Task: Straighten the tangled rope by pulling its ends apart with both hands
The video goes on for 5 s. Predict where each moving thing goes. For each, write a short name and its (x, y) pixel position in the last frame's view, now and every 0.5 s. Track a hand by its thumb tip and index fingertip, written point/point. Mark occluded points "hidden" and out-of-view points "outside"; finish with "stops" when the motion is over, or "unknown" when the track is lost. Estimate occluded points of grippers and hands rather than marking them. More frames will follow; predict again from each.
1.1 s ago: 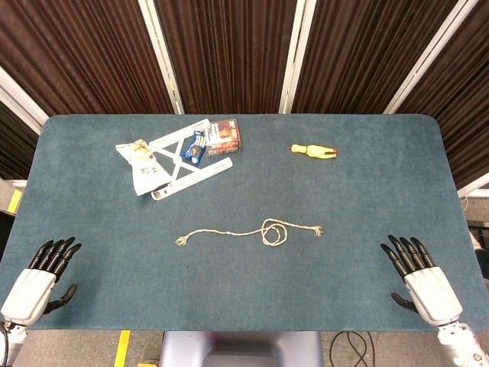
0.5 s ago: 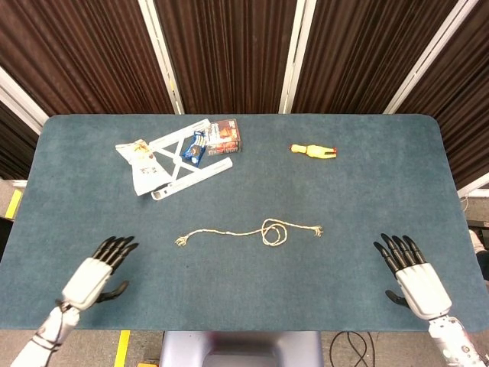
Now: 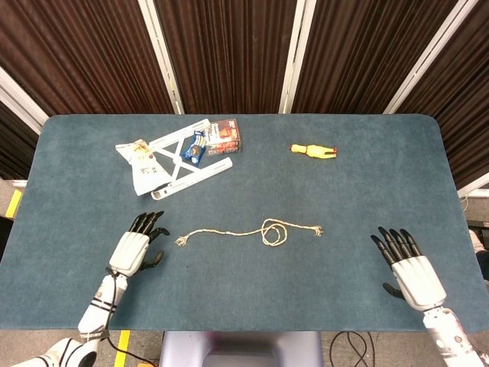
left robot hand: (162, 251)/(169, 233) (176, 248)/(181, 233) (184, 247)/(188, 234) (185, 243)/(185, 236) (180, 240)/(181, 236) (176, 237)/(177, 233) (170, 234)/(171, 229) (170, 233)/(170, 229) stops
right robot hand: (383, 284)/(371, 236) (362, 271)/(347, 225) (363, 271)/(348, 225) (366, 271)/(352, 225) (362, 270)/(347, 224) (340, 260)/(323, 219) (314, 237)/(305, 216) (316, 231)/(309, 214) (316, 230)/(312, 217) (318, 232)/(315, 224) (321, 233)/(319, 227)

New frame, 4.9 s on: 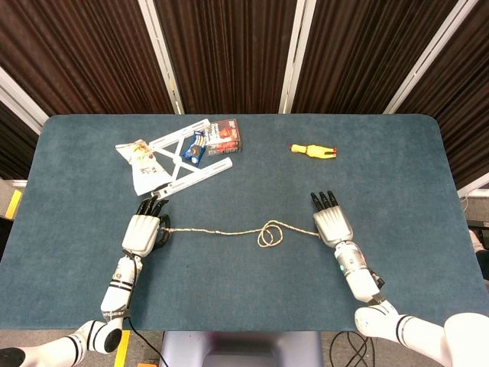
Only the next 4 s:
beige twisted rope: (249, 232) (248, 231) (248, 229) (247, 227) (252, 225) (256, 227) (259, 227) stops
left robot hand: (168, 232)/(169, 228) (163, 230)/(164, 226) (146, 226)/(146, 221) (121, 223)/(122, 219) (114, 227)/(115, 222) (116, 230)/(116, 225) (118, 231)/(124, 209) (116, 236)/(120, 202) (98, 244)/(95, 205)
right robot hand: (320, 234)/(318, 229) (324, 227)/(322, 222) (346, 219)/(344, 214) (375, 212)/(373, 207) (393, 213)/(391, 208) (398, 216)/(397, 211) (396, 221)/(394, 215) (401, 228)/(396, 192) (404, 231)/(400, 185)

